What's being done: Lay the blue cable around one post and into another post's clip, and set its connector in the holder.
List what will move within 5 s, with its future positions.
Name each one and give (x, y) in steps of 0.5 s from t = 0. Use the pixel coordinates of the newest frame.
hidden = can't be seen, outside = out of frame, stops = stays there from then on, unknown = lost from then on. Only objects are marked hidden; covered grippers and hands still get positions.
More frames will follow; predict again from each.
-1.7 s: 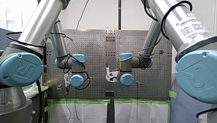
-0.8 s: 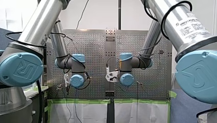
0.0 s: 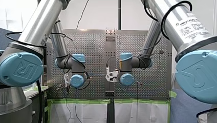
blue cable: (76, 92) (76, 92) (76, 92) (76, 93) (76, 94) (75, 95) (75, 95) (75, 91) (75, 86) (74, 80) (74, 75)
robot's left gripper: (85, 75) (85, 75) (85, 75) (85, 75) (85, 75) (84, 77) (85, 78) (84, 74) (81, 66) (79, 58) (76, 50)
robot's right gripper: (118, 73) (118, 73) (118, 73) (118, 75) (118, 79) (118, 79) (118, 79) (115, 70) (115, 62) (113, 47) (111, 37)

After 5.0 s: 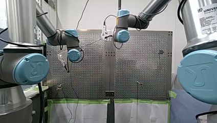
blue cable: (74, 75) (71, 70) (68, 66) (65, 65) (65, 64) (64, 62) (63, 61) (63, 62) (63, 64) (64, 65) (64, 65)
robot's left gripper: (76, 50) (72, 40) (66, 31) (59, 30) (60, 30) (59, 24) (55, 27) (58, 31) (58, 35) (58, 39) (60, 43)
robot's right gripper: (111, 37) (109, 37) (105, 34) (104, 30) (104, 29) (103, 27) (101, 28) (102, 30) (103, 34) (106, 37) (111, 41)

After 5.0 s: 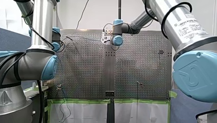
blue cable: (64, 65) (65, 66) (67, 66) (69, 65) (71, 64) (75, 62) (79, 60) (83, 60) (87, 59) (89, 59) (90, 60)
robot's left gripper: (60, 43) (61, 44) (64, 44) (63, 45) (66, 46) stops
robot's right gripper: (111, 41) (113, 48) (115, 53) (119, 59) (126, 64) (133, 68) (146, 74) (160, 84) (167, 88) (170, 91) (170, 97)

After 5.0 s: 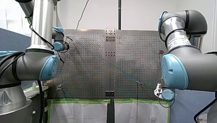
robot's left gripper: (67, 46) (67, 46) (67, 46) (67, 46) (67, 47) (67, 47) (67, 47) (64, 50) (61, 56) (62, 58) (61, 56)
robot's right gripper: (170, 97) (168, 104) (167, 106) (165, 99) (163, 88) (164, 81) (162, 84) (160, 86) (159, 86) stops

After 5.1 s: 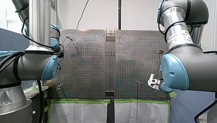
robot's left gripper: (61, 56) (60, 46) (58, 31) (61, 16) (65, 23) (65, 27) (65, 28) (62, 29) (62, 29) (60, 29) (60, 30)

